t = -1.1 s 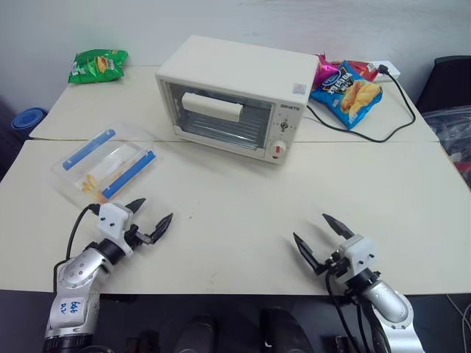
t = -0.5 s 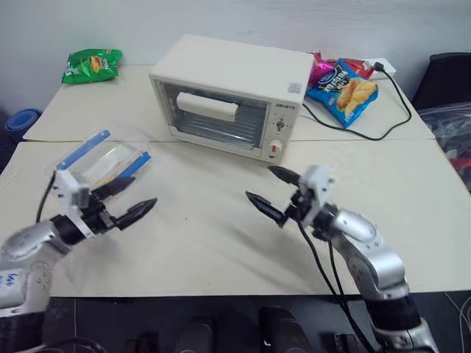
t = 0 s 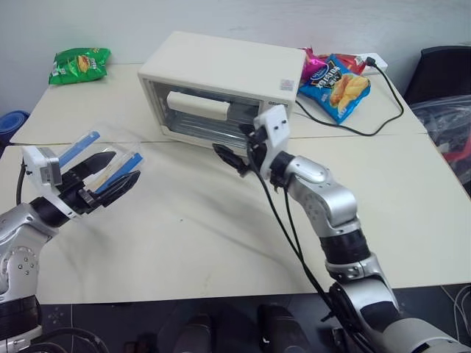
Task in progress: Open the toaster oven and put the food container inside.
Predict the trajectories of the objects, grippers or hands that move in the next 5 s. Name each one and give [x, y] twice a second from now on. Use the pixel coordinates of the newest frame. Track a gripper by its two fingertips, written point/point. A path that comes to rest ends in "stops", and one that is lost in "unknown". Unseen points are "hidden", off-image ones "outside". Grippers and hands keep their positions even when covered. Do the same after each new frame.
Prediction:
glass toaster oven door with white handle: [205, 115] [199, 116] [188, 142] [184, 145] [200, 171] [198, 172] [207, 172] [199, 174] [197, 173] [205, 171] [206, 171]
clear food container with blue clips: [91, 168] [85, 170] [84, 171] [80, 172] [94, 168] [91, 169] [102, 167] [91, 171] [88, 169] [105, 158] [159, 155]
left gripper: [116, 152]/[141, 171] [118, 152]/[143, 168] [74, 92]/[85, 96] [148, 108]/[151, 111] [166, 170]/[169, 172] [128, 179]/[137, 183] [29, 216]/[33, 219] [47, 176]/[51, 180] [62, 185]/[64, 189] [71, 153]/[73, 157] [125, 159]/[127, 163]
right gripper: [238, 126]/[213, 144] [218, 107]/[193, 135] [206, 157]/[189, 190] [206, 163]/[194, 199] [272, 210]/[260, 243] [282, 177]/[263, 210] [274, 172]/[256, 210] [268, 176]/[251, 217] [269, 169]/[251, 209] [278, 179]/[262, 220] [269, 190]/[256, 218]

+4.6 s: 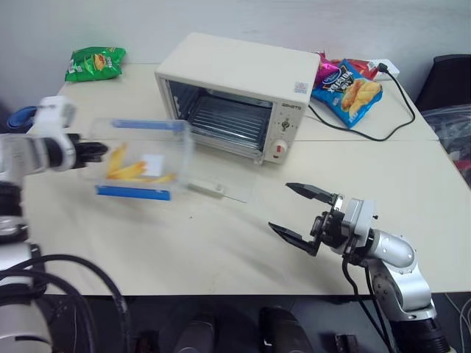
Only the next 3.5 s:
glass toaster oven door with white handle: [208, 171] [206, 171] [204, 171] [199, 172] [191, 173] [187, 174] [186, 164] [185, 149]
clear food container with blue clips: [138, 157] [164, 154] [191, 152] [206, 142] [202, 122] [198, 117] stops
left gripper: [105, 146]/[107, 149] [130, 163]/[132, 166] [154, 180]/[157, 183] [175, 176]/[177, 179] [189, 141]/[191, 144] [156, 160]/[162, 174] [112, 179]/[125, 205] [95, 168]/[113, 193]
right gripper: [286, 184]/[268, 223] [265, 191]/[253, 217] [244, 199]/[238, 210] [232, 189]/[229, 192] [231, 151]/[228, 154] [239, 174]/[236, 177] [239, 189]/[237, 192] [222, 164]/[220, 167]

